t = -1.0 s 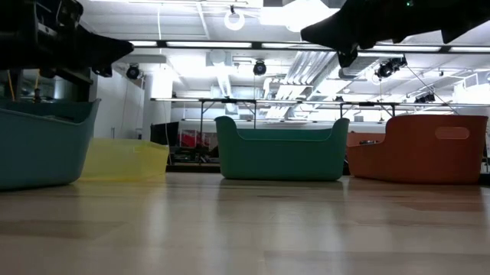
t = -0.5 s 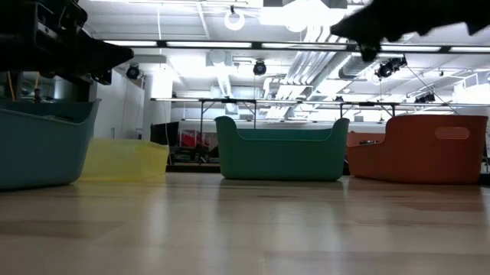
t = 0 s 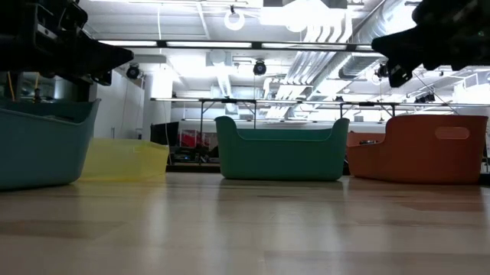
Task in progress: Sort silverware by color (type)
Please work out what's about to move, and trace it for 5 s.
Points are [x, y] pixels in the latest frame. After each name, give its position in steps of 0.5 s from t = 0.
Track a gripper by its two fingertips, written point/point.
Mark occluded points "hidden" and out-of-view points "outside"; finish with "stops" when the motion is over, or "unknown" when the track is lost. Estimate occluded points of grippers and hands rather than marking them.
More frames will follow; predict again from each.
robot's left gripper: [133, 57]/[133, 56] [133, 57]/[133, 57] [133, 57]/[133, 57] [121, 21]/[121, 21] [121, 27]/[120, 27] [121, 60]/[121, 60] stops
robot's right gripper: [371, 47]/[371, 47] [377, 65]/[377, 65] [375, 78]/[375, 78] [376, 75]/[376, 75] [390, 43]/[390, 43] [394, 40]/[394, 40] [394, 43]/[394, 43] [393, 64]/[393, 64] stops

